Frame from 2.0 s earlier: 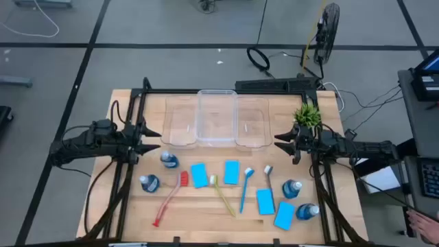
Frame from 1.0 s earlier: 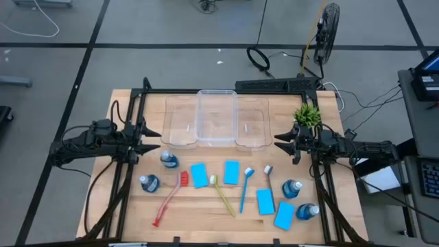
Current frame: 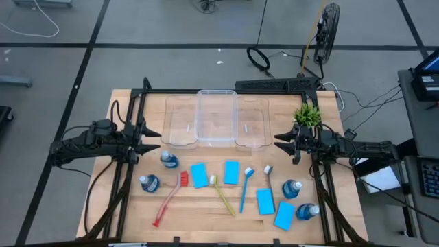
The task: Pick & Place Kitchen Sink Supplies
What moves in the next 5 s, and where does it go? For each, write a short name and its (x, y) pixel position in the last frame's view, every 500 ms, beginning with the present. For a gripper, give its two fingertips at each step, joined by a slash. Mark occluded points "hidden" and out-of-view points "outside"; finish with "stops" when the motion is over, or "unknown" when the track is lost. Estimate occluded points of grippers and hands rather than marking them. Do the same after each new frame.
robot's right gripper: (274, 143)/(274, 138) (275, 140)/(275, 135) (277, 139)/(276, 134) (287, 142)/(284, 136) (296, 165)/(295, 160) (309, 176)/(310, 173) (315, 170)/(319, 167) (312, 169)/(317, 166) (303, 176)/(307, 172) (313, 183)/(316, 179) (312, 184)/(318, 178)

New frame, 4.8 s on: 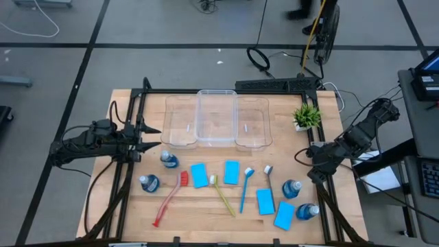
blue dish soap bottle: (292, 189) (292, 189) (292, 189) (292, 189) (292, 189) (292, 188) (292, 187) (293, 187) (291, 187) (290, 188) (279, 183)
robot's right gripper: (313, 183)/(318, 179) (301, 194)/(308, 186) (296, 190)/(303, 183) (293, 186)/(300, 178) (292, 189)/(299, 181) (292, 190)/(300, 182) (291, 189)/(299, 181) (290, 189)/(298, 181) (290, 188)/(295, 182) (291, 187)/(294, 183) (283, 181)/(285, 177)

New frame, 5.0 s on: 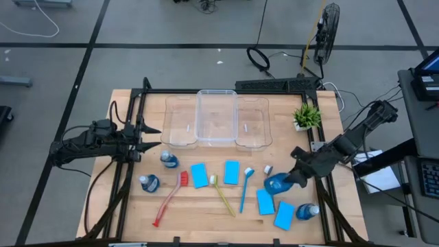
blue dish soap bottle: (279, 183) (271, 176) (266, 160) (265, 138) (265, 123) (264, 120) (263, 116) (261, 111) stops
robot's right gripper: (283, 181)/(285, 177) (280, 175)/(279, 170) (275, 164)/(275, 158) (271, 139)/(273, 134) (271, 127)/(274, 122) (269, 121)/(274, 118) (263, 117)/(268, 115) (261, 109)/(267, 108) (258, 110)/(264, 107) stops

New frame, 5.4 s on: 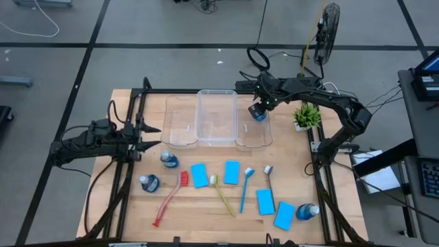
robot's left gripper: (162, 131)/(161, 142) (162, 129)/(162, 139) (162, 129)/(162, 139) (162, 129)/(162, 139) (162, 129)/(162, 139) (162, 129)/(162, 139) (162, 129)/(162, 139) (162, 129)/(162, 139) (160, 124)/(161, 134) (168, 138)/(167, 148) (163, 149)/(163, 157)
robot's right gripper: (257, 111)/(263, 108) (254, 110)/(262, 106) (256, 108)/(263, 103) (263, 100)/(271, 95) (270, 111)/(275, 104) (282, 121)/(286, 113) (289, 131)/(291, 122) (284, 136)/(284, 128) stops

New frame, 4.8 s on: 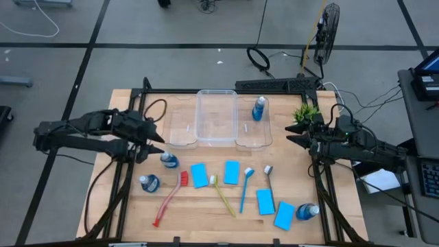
robot's left gripper: (165, 144)/(164, 153) (163, 148)/(163, 156) (163, 145)/(164, 153) (163, 145)/(163, 154) (166, 147)/(166, 156) (166, 147)/(166, 156) (168, 147)/(168, 155) (168, 145)/(170, 158) (168, 144)/(170, 158) stops

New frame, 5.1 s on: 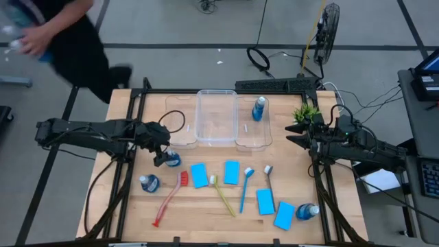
blue dish soap bottle: (172, 158) (172, 158) (172, 158) (172, 158) (172, 158) (172, 158) (172, 158) (172, 158) (172, 160) (184, 151) (196, 142)
robot's left gripper: (170, 146)/(174, 159) (171, 152)/(174, 165) (171, 152)/(175, 164) (171, 150)/(175, 164) (171, 149)/(175, 163) (171, 149)/(175, 163) (171, 148)/(175, 160) (172, 152)/(174, 158) (172, 152)/(174, 158) (180, 143)/(180, 150) (195, 136)/(193, 143)

